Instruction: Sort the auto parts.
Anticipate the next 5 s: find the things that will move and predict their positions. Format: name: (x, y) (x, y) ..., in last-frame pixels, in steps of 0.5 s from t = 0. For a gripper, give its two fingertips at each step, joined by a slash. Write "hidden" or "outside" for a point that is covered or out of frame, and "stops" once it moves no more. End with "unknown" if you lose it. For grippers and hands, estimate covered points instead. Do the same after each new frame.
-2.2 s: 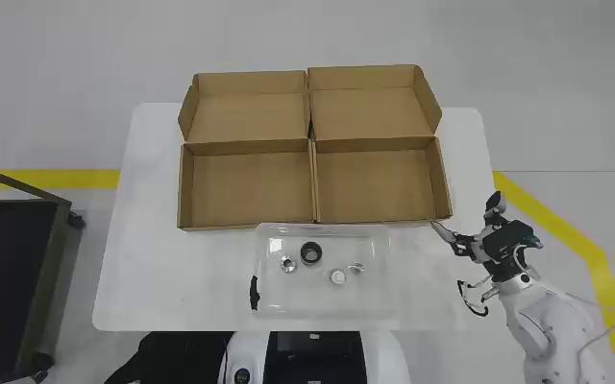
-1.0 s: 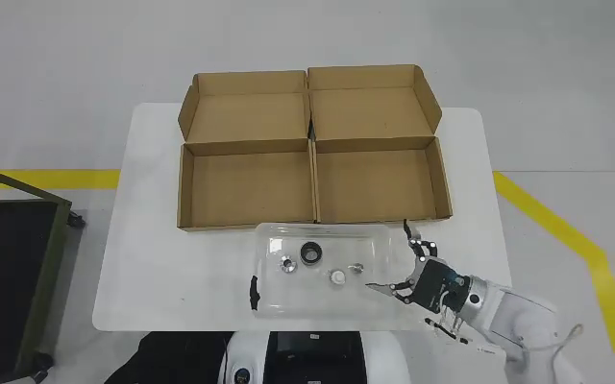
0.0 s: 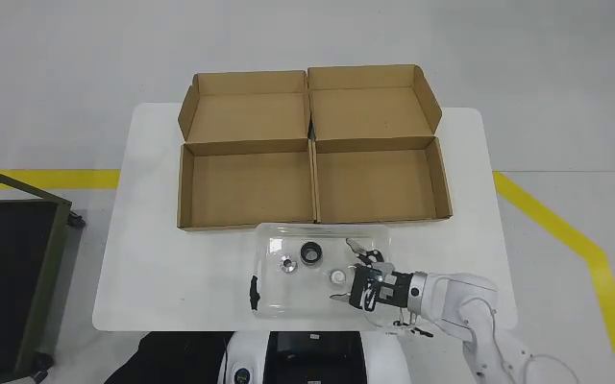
small bottle with white cap: (337, 276) (336, 276) (342, 270) (357, 249) (355, 231) (354, 213) (352, 198) (347, 187) (343, 180) (345, 185) (346, 188)
robot's right gripper: (332, 300)/(347, 240) (326, 285)/(330, 263) (331, 278)/(336, 256) (348, 258)/(357, 231) (383, 241)/(395, 211) (359, 227)/(370, 202) (341, 191)/(352, 171) (331, 181)/(343, 165) (332, 179)/(344, 165) (331, 190)/(351, 164) (339, 227)/(371, 168)

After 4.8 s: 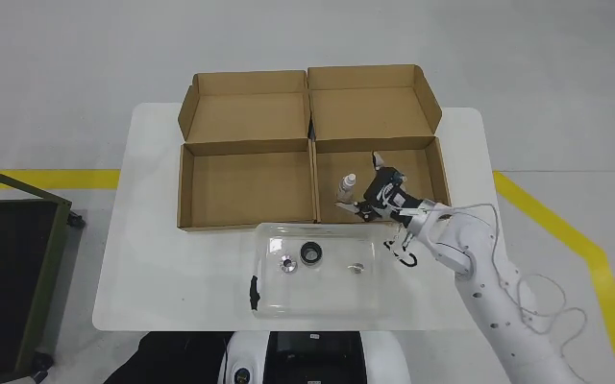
small metal-tipped plug: (357, 268) (357, 268) (357, 268) (357, 268) (357, 268) (356, 268) (347, 269) (320, 259) (330, 233) (345, 208) (359, 198)
robot's right gripper: (335, 207)/(369, 156) (348, 260)/(371, 196) (359, 289)/(371, 226) (357, 296)/(363, 235) (353, 288)/(354, 250) (350, 275)/(350, 264) (339, 272)/(339, 264) (318, 265)/(319, 256) (322, 235)/(326, 225) (345, 211)/(350, 201) (359, 199)/(364, 190)

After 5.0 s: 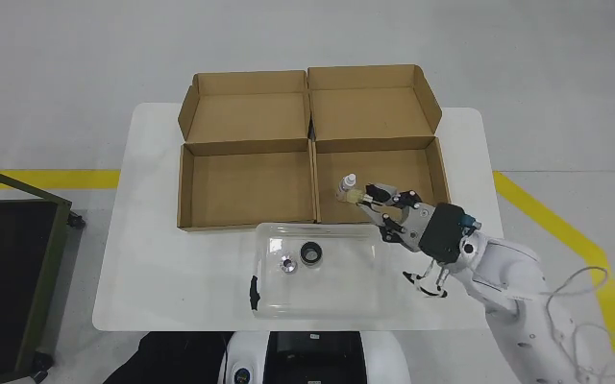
small metal-tipped plug: (359, 198) (378, 190) (379, 192) hidden hidden (379, 189) stops
robot's right gripper: (359, 199)/(364, 190) (374, 189)/(379, 182) (373, 188)/(377, 182) (373, 191)/(376, 184) (364, 202)/(386, 167) (354, 240)/(379, 180) (330, 287)/(341, 221) (315, 302)/(319, 236) (309, 291)/(313, 233) (303, 274)/(306, 239) (304, 269)/(306, 242)

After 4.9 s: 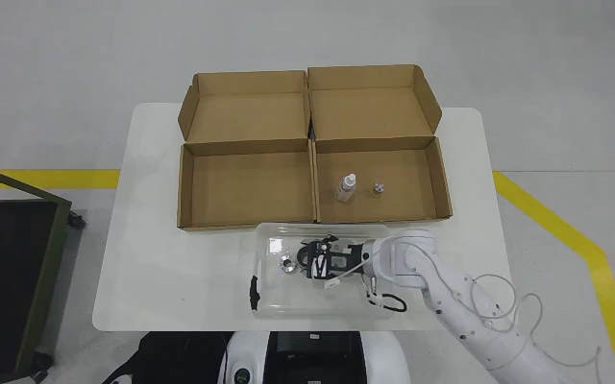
black cylindrical sleeve: (307, 256) (313, 255) (310, 261) (336, 219) (353, 207) (332, 213) (310, 208) (297, 193) (292, 188) stops
robot's right gripper: (302, 270)/(304, 243) (309, 269)/(311, 240) (305, 277)/(306, 243) (332, 232)/(339, 195) (352, 223)/(361, 185) (328, 229)/(337, 194) (297, 223)/(306, 192) (286, 205)/(296, 178) (281, 198)/(292, 174) stops

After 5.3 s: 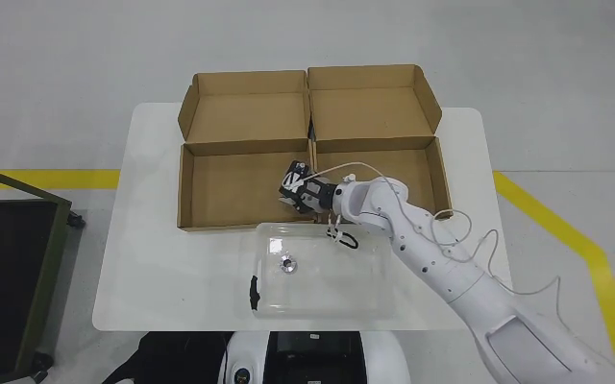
silver flanged bushing: (288, 264) (288, 264) (288, 264) (288, 264) (288, 264) (288, 264) (288, 264) (291, 260) (302, 249) (313, 239) (327, 229)
robot's right gripper: (280, 201)/(292, 176) (270, 203)/(283, 165) (278, 264)/(290, 202) (289, 291)/(296, 229) (291, 288)/(296, 232) (288, 284)/(291, 240) (283, 279)/(285, 251) (283, 271)/(285, 252) (284, 268)/(286, 247) (298, 251)/(302, 228) (320, 238)/(326, 214)

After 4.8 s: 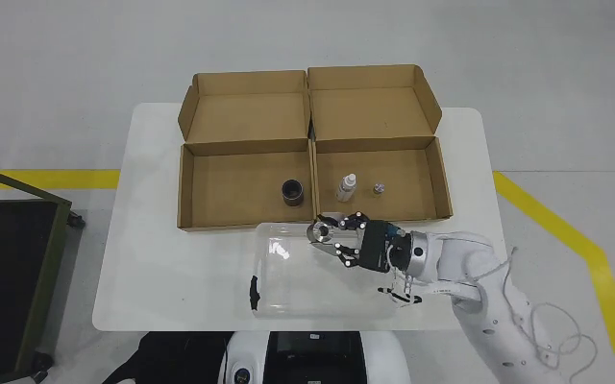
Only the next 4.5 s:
silver flanged bushing: (319, 232) (338, 225) (332, 222) (307, 217) (282, 209) (268, 204) hidden hidden hidden hidden
robot's right gripper: (312, 241)/(318, 218) (329, 234)/(336, 210) (323, 231)/(330, 208) (297, 225)/(304, 203) (267, 221)/(273, 199) (259, 209)/(265, 190) (259, 203)/(264, 185) (258, 206)/(263, 188) (257, 209)/(261, 191) (256, 211)/(262, 187)

